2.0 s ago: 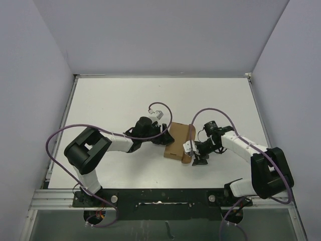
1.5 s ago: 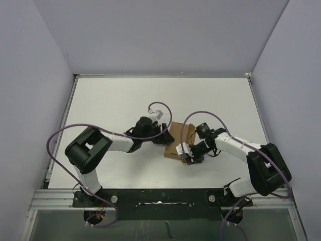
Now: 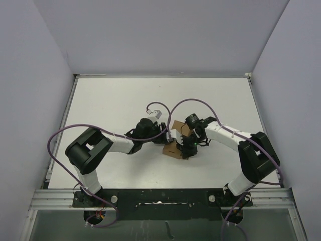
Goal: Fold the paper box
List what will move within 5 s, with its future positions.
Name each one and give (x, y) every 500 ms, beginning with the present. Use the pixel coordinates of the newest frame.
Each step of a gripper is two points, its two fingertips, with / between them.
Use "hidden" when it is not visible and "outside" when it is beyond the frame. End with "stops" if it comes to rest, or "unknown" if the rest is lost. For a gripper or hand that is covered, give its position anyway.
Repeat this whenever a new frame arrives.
robot's left gripper: (168, 138)/(174, 138) (168, 137)/(174, 138) (169, 137)/(174, 138) (169, 137)/(174, 137) (169, 137)/(174, 137) (169, 137)/(174, 137) (170, 137)/(175, 137) (171, 136)/(176, 137) (161, 132)/(173, 135) (162, 140)/(172, 150) (173, 146)/(181, 165)
robot's right gripper: (183, 158)/(183, 157) (183, 158)/(183, 156) (184, 158)/(184, 155) (189, 152)/(189, 149) (201, 142)/(201, 141) (198, 142)/(199, 142) (195, 143)/(196, 143) (192, 141)/(193, 142) (191, 142)/(192, 142) (182, 145)/(183, 145) (192, 135)/(193, 135)

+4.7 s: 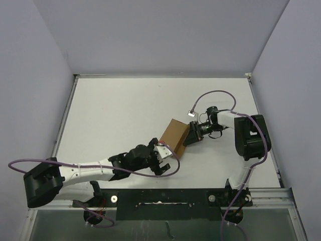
brown cardboard box: (175, 138) (176, 138) (177, 139) (169, 146) (162, 153) stops
robot's left gripper: (162, 149)/(170, 166) (177, 142)/(188, 158) (154, 149)/(163, 154) (149, 151)/(158, 157) (164, 162)/(166, 183) (160, 157)/(164, 176) (159, 155)/(164, 174) (159, 155)/(165, 171) (160, 156)/(165, 170) (160, 156)/(165, 169) (160, 155)/(165, 167)
robot's right gripper: (184, 144)/(184, 144) (196, 124)/(196, 124) (184, 122)/(184, 122) (180, 138)/(181, 138) (180, 143)/(181, 142) (182, 140)/(182, 139) (184, 136)/(185, 134) (186, 140)/(188, 137) (186, 143)/(189, 142) (185, 149)/(187, 148) (184, 147)/(185, 147)

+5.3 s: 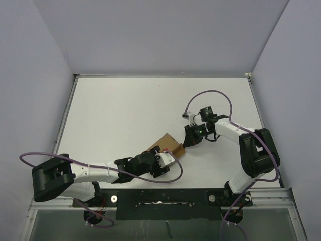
robot's left gripper: (160, 155)/(166, 167) (160, 154)/(166, 166) (161, 154)/(166, 165) (162, 154)/(167, 165) (162, 154)/(167, 165) (162, 154)/(168, 165) (163, 153)/(168, 164) (163, 152)/(170, 167) (161, 155)/(169, 172) (161, 154)/(170, 171) (160, 154)/(169, 170)

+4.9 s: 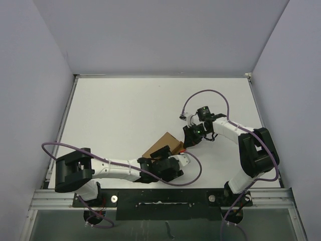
robot's left gripper: (160, 154)/(170, 171) (161, 155)/(167, 166) (161, 154)/(168, 164) (162, 154)/(169, 164) (162, 154)/(169, 164) (163, 153)/(170, 163) (163, 153)/(170, 162) (162, 151)/(170, 164) (156, 154)/(167, 166) (140, 164)/(144, 164) (140, 159)/(143, 159)
robot's right gripper: (184, 147)/(185, 147) (184, 146)/(184, 146) (183, 145)/(184, 144) (182, 142)/(184, 141) (183, 143)/(184, 142) (185, 144)/(185, 144) (184, 144)/(185, 143) (185, 142)/(187, 141) (186, 134)/(188, 133) (181, 136)/(181, 135) (181, 143)/(181, 142)

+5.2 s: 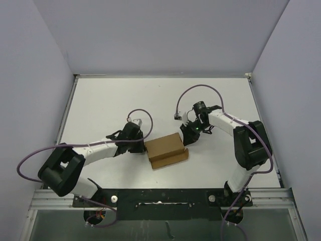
brown cardboard box: (167, 151) (169, 144) (171, 142) (172, 142) (172, 142) (173, 141) stops
robot's left gripper: (142, 150)/(145, 149) (157, 125)/(161, 125) (138, 124)/(150, 123) (145, 152)/(157, 144) (154, 146)/(164, 137) (156, 144)/(164, 135) (158, 143)/(164, 136) (159, 142)/(165, 136) stops
robot's right gripper: (184, 145)/(184, 144) (187, 151)/(188, 151) (191, 141)/(192, 138) (185, 130)/(187, 128) (185, 133)/(186, 132) (185, 134)/(186, 133) (185, 134)/(187, 132) (190, 154)/(185, 143) (185, 164)/(181, 159) (184, 162)/(182, 159) (183, 161)/(182, 159)

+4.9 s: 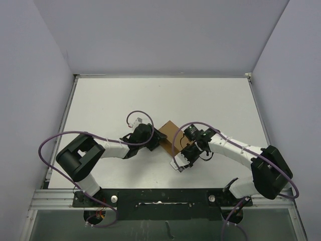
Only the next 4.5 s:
robot's left gripper: (161, 143)/(166, 137) (161, 142)/(166, 137) (162, 142)/(167, 136) (163, 142)/(167, 136) (163, 142)/(168, 136) (163, 142)/(168, 136) (163, 142)/(168, 136) (164, 142)/(168, 136) (165, 140)/(169, 136) (166, 138)/(168, 135)
robot's right gripper: (184, 161)/(182, 159) (181, 160)/(181, 159) (179, 159)/(179, 158) (177, 160)/(177, 160) (176, 160)/(175, 160) (177, 160)/(176, 159) (181, 162)/(174, 155) (187, 137)/(192, 129) (185, 139)/(188, 139) (185, 139)/(187, 139)

